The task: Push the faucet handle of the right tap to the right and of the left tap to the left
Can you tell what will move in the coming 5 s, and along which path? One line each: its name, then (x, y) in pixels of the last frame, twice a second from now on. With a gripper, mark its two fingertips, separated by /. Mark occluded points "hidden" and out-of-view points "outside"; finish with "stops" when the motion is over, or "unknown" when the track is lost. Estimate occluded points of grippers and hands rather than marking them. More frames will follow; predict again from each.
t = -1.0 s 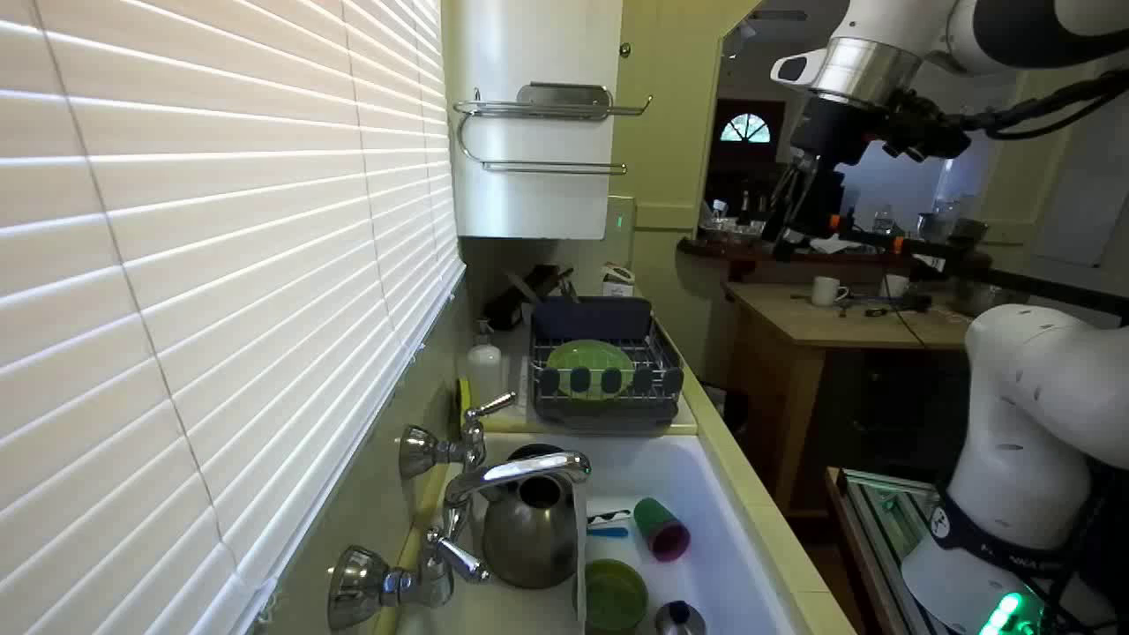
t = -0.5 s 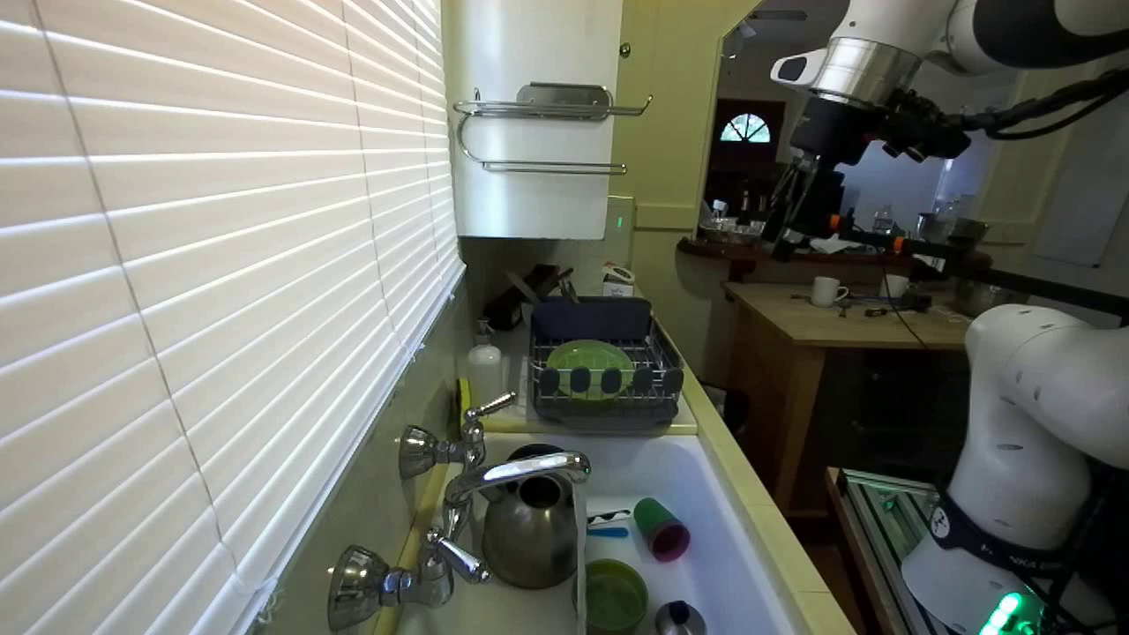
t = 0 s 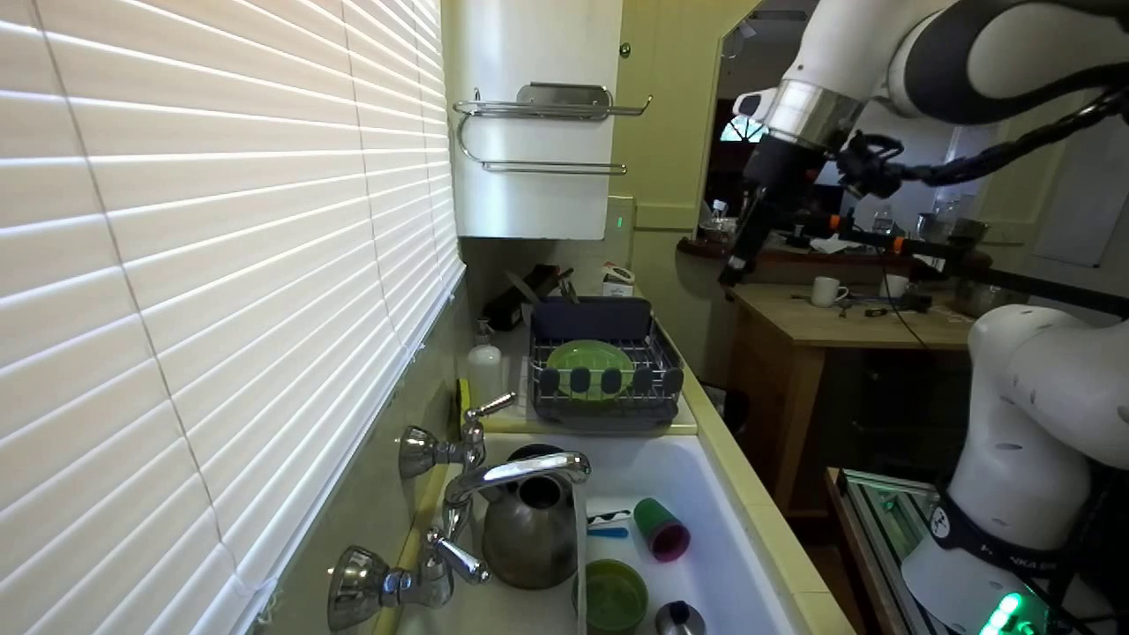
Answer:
gripper: (725, 268)/(720, 287) (649, 352)/(625, 378) (596, 378)/(564, 405) (587, 386)/(560, 408) (537, 417)/(527, 423) (501, 417)/(501, 417) (482, 412)/(481, 412) (494, 418)/(494, 419) (508, 407)/(508, 407) (496, 446)/(496, 446) (502, 467)/(502, 467)

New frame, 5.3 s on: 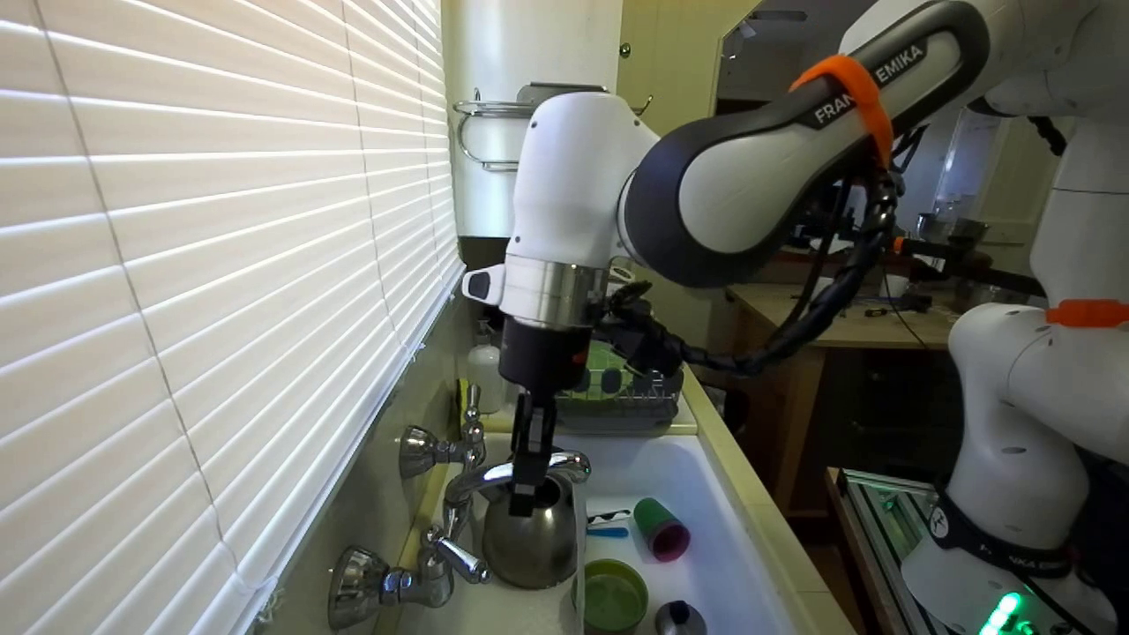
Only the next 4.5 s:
chrome faucet handle: (455, 556) (454, 556) (454, 557) (437, 562) (428, 564) stops
gripper: (520, 510)/(520, 511) (519, 541)/(519, 542) (479, 558)/(479, 559) (455, 576)/(455, 577) (442, 588)/(442, 588) (430, 590)/(430, 591) (428, 593)/(428, 594) (509, 632)/outside (656, 400)/(684, 429) (711, 260)/(743, 281)

